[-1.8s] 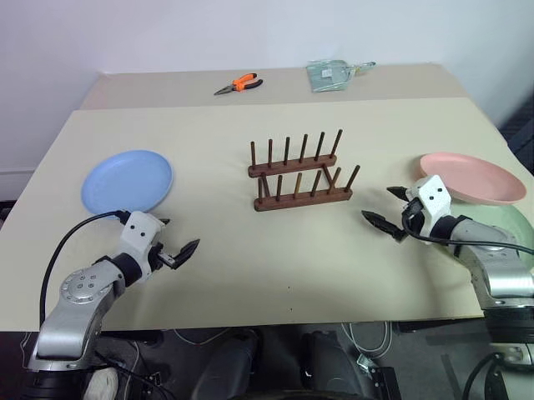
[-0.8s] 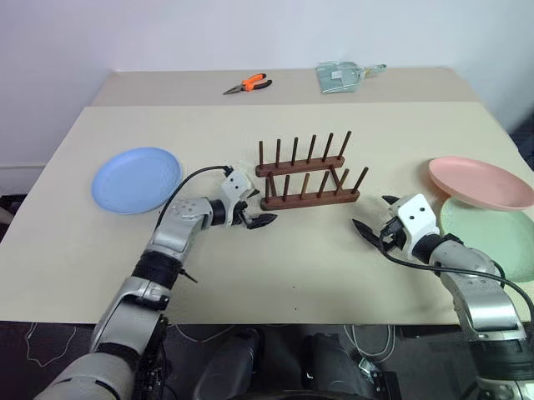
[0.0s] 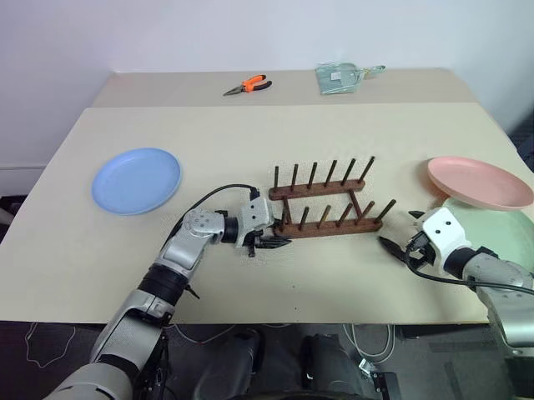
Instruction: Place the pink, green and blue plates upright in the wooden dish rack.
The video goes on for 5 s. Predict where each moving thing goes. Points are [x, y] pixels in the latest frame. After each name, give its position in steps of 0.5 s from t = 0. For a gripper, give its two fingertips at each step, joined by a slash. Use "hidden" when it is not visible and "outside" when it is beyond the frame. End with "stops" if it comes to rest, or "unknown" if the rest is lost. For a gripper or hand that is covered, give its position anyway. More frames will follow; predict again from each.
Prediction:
wooden dish rack: [326, 204] [315, 202] [318, 190] [321, 179] [322, 177] stops
pink plate: [481, 182] [463, 174] [469, 177] [475, 180] [480, 177] [450, 111] [411, 98] [388, 135] [380, 146] stops
green plate: [493, 238] [477, 227] [482, 231] [487, 235] [489, 236] [491, 236] [493, 235] [493, 234] [492, 234] [493, 228] [505, 142]
blue plate: [137, 181] [122, 188] [128, 186] [133, 183] stops
left gripper: [285, 223]/[292, 241] [255, 233]/[259, 248] [265, 225]/[270, 235] [276, 217]/[281, 222] [284, 216]/[288, 221] [283, 209]/[288, 214] [278, 203]/[283, 208] [278, 203]/[283, 207] [281, 207]/[286, 212] [283, 211]/[288, 216] [277, 210]/[282, 214]
right gripper: [378, 237]/[408, 212] [377, 247]/[386, 237] [388, 226]/[408, 207] [399, 205]/[430, 177] [454, 195]/[469, 179] [440, 143]/[454, 139] [401, 122]/[416, 121] [394, 129]/[410, 126] [426, 146]/[465, 137] [450, 195]/[477, 186] [473, 141]/[484, 135]

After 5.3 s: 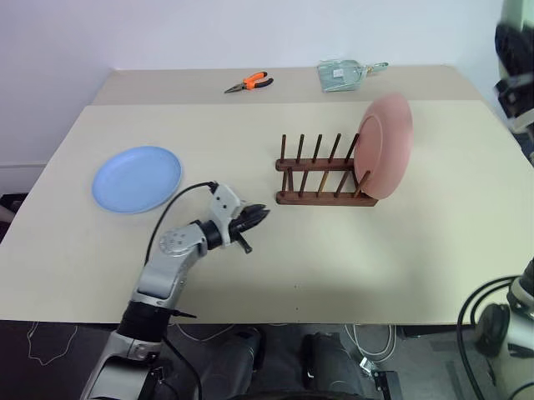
wooden dish rack: [326, 175] [323, 175] [320, 174] [316, 173] [314, 173] [318, 175] [315, 174] [312, 173] stops
pink plate: [383, 147] [379, 145] [374, 144] [369, 142] [367, 142] [373, 145] [369, 144] [365, 142] stops
green plate: [519, 21] [396, 69] [331, 121] [328, 143] [326, 143] [333, 144] [329, 144] [324, 143] stops
blue plate: [138, 179] [134, 181] [130, 182] [126, 185] [122, 186] [128, 181] [169, 133] [228, 77] [250, 87] [259, 88] [275, 90]
left gripper: [265, 206]/[270, 210] [250, 201]/[255, 204] [251, 203]/[256, 207] [229, 194]/[242, 198] [128, 159]/[165, 159] [100, 202]/[103, 198] [132, 156]/[135, 153] [175, 86]/[179, 85] [137, 45]/[146, 45] [129, 72]/[145, 77] [212, 193]/[233, 204]
right gripper: [497, 25]/[509, 23] [401, 36]/[411, 36] [329, 82]/[342, 84] [309, 84]/[339, 78] [262, 125]/[291, 69] [229, 174]/[244, 122] [234, 174]/[248, 124] [242, 165]/[248, 131] [251, 155]/[247, 146] [256, 133]/[258, 127] [266, 97]/[276, 97]

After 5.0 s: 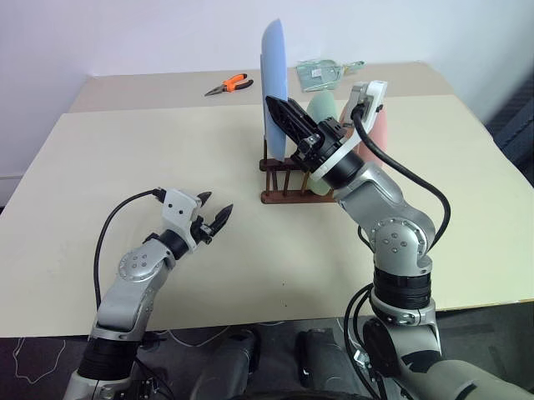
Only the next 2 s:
blue plate: [275, 90] [278, 136] [280, 144] stops
left gripper: [212, 193]/[233, 204] [215, 193]/[237, 206] [219, 195]/[240, 208] [196, 196]/[218, 207] [160, 196]/[184, 206]
right gripper: [266, 97]/[276, 97] [268, 113]/[277, 114] [264, 98]/[297, 82] [333, 104]/[372, 76] [418, 145]/[457, 126]

